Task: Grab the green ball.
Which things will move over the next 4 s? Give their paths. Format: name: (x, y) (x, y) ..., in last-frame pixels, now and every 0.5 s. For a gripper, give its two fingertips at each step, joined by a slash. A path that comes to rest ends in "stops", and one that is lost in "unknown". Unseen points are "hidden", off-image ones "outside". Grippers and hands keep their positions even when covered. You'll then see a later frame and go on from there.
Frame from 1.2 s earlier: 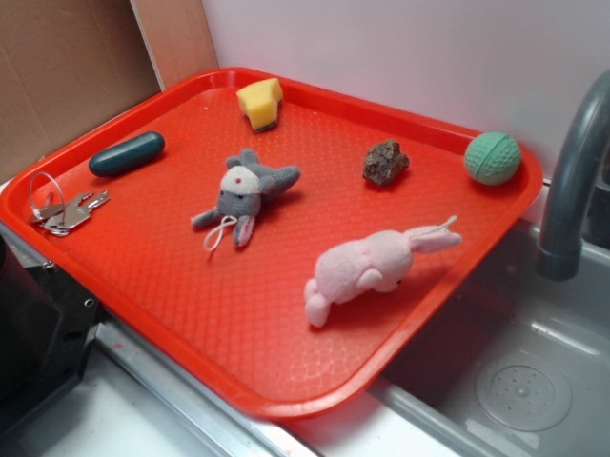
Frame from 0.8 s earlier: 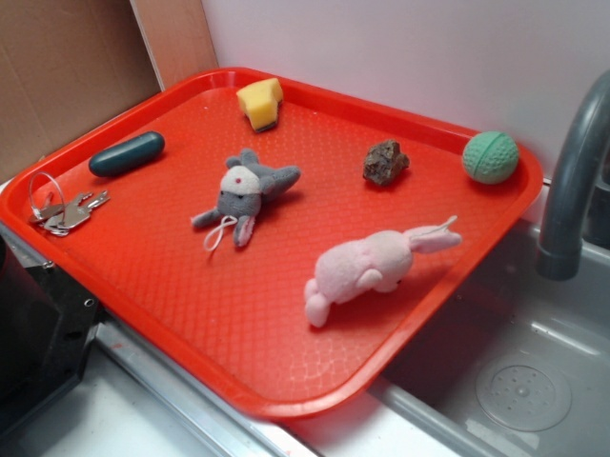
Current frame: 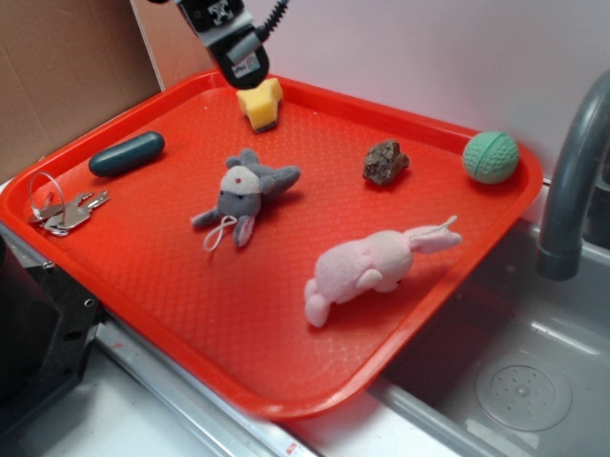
green textured ball: (491, 157) (491, 157) (491, 157) (491, 157) hidden (479, 164) (441, 76) (341, 35) hidden
robot's right gripper: (235, 38)/(266, 71) (239, 39)/(269, 73) (357, 97)/(384, 139) (423, 114)/(460, 155) (469, 150)/(510, 187) (453, 193)/(477, 219) (424, 106)/(438, 120) (338, 65)/(352, 74) (211, 78)/(232, 81)

